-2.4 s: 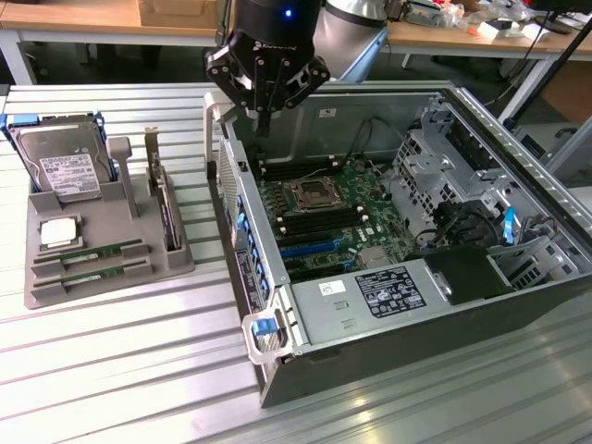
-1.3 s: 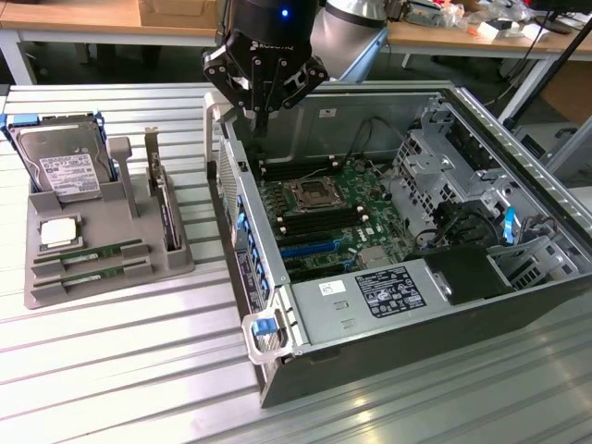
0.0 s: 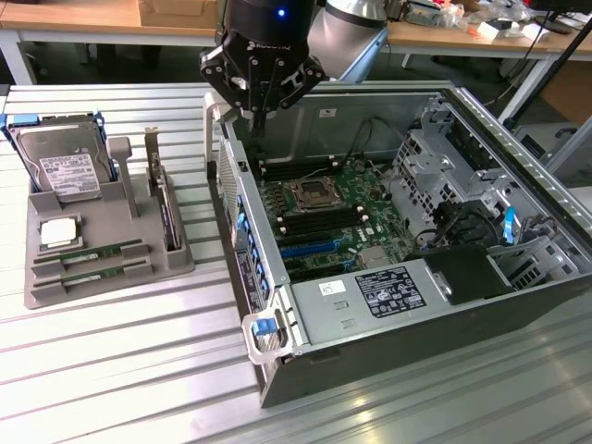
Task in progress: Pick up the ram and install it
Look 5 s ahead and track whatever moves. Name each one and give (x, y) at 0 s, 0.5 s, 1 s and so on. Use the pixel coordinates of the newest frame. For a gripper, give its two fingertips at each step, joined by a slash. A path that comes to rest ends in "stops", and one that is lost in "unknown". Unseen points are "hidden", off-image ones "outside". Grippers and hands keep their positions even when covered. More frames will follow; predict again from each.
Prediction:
gripper: (259, 132)/(258, 132) (258, 132)/(257, 132) (256, 132)/(256, 132) (254, 133)/(254, 133) (253, 133)/(253, 133) (252, 133)/(251, 133) (250, 133)/(249, 133) (248, 133)/(248, 133) stops

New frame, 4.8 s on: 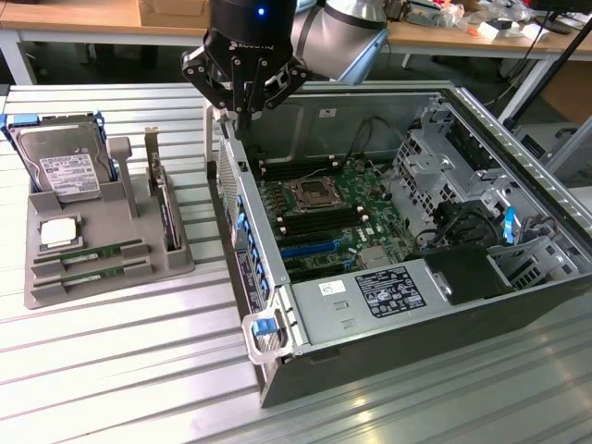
gripper: (245, 133)/(244, 133) (243, 133)/(242, 133) (239, 133)/(239, 133) (236, 134)/(236, 134) (233, 134)/(233, 134) (231, 134)/(231, 134) (229, 134)/(228, 134) (227, 134)/(226, 134) (226, 134)/(225, 134) stops

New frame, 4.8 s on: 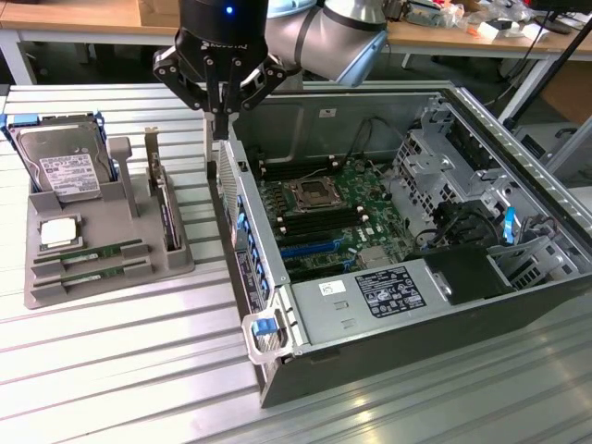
gripper: (223, 134)/(222, 134) (221, 135)/(220, 135) (219, 135)/(219, 135) (218, 135)/(217, 135) (216, 135)/(215, 135) (213, 135)/(212, 135) (210, 135)/(209, 135) (204, 136)/(204, 136) (200, 136)/(199, 136) (195, 136)/(195, 136) (193, 136)/(192, 136)

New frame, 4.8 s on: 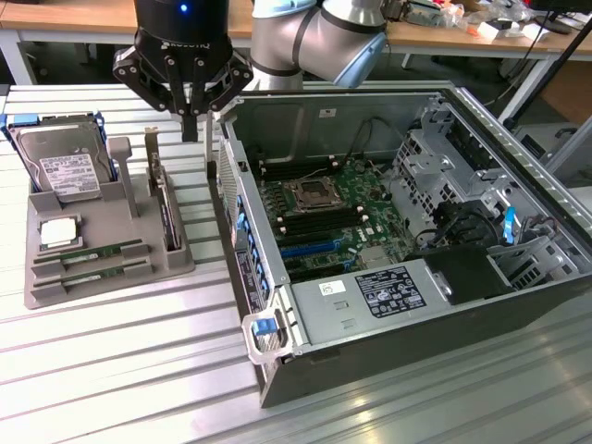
gripper: (194, 136)/(193, 136) (192, 136)/(191, 136) (190, 136)/(189, 136) (185, 137)/(185, 137) (181, 137)/(180, 137) (178, 137)/(178, 137) (175, 137)/(175, 137) (172, 138)/(171, 138) (168, 138)/(167, 138) (164, 138)/(163, 138) (160, 138)/(159, 138)

